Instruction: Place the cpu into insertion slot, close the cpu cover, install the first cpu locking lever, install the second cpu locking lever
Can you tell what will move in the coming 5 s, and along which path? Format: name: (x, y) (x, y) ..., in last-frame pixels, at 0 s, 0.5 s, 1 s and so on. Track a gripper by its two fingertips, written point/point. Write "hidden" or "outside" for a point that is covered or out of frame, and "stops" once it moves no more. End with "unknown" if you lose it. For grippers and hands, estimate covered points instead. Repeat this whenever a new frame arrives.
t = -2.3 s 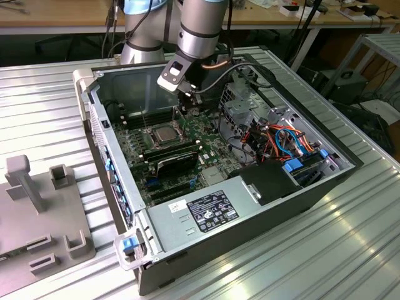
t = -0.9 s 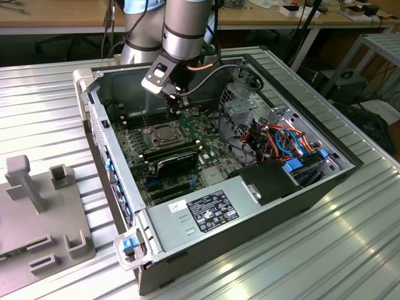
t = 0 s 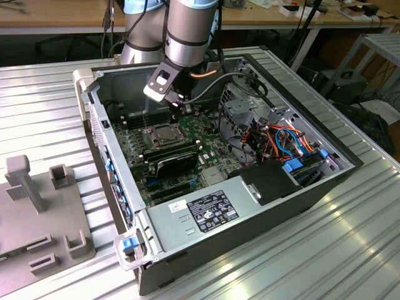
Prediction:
gripper: (174, 121)/(173, 121) (174, 122)/(174, 121) (174, 122)/(174, 122) (174, 123)/(174, 123) (174, 123)/(174, 123) (174, 124)/(174, 123) (174, 124)/(174, 124) (169, 127)/(169, 127) (162, 129)/(162, 129) (159, 132)/(159, 132) (158, 134)/(158, 134)

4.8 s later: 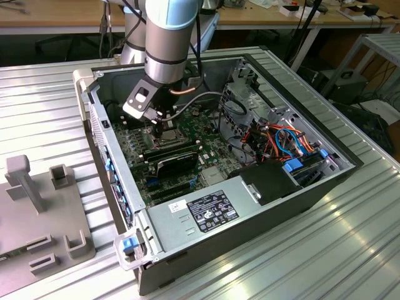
gripper: (159, 134)/(158, 133) (158, 135)/(158, 134) (158, 135)/(158, 135) (158, 133)/(158, 133) (158, 133)/(158, 133) (159, 133)/(159, 132) (168, 131)/(168, 131) stops

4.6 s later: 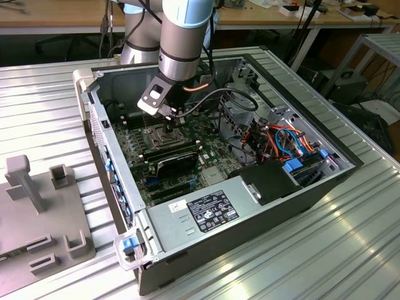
gripper: (169, 130)/(169, 130) (169, 128)/(169, 128) (169, 125)/(169, 125) (170, 121)/(170, 120) stops

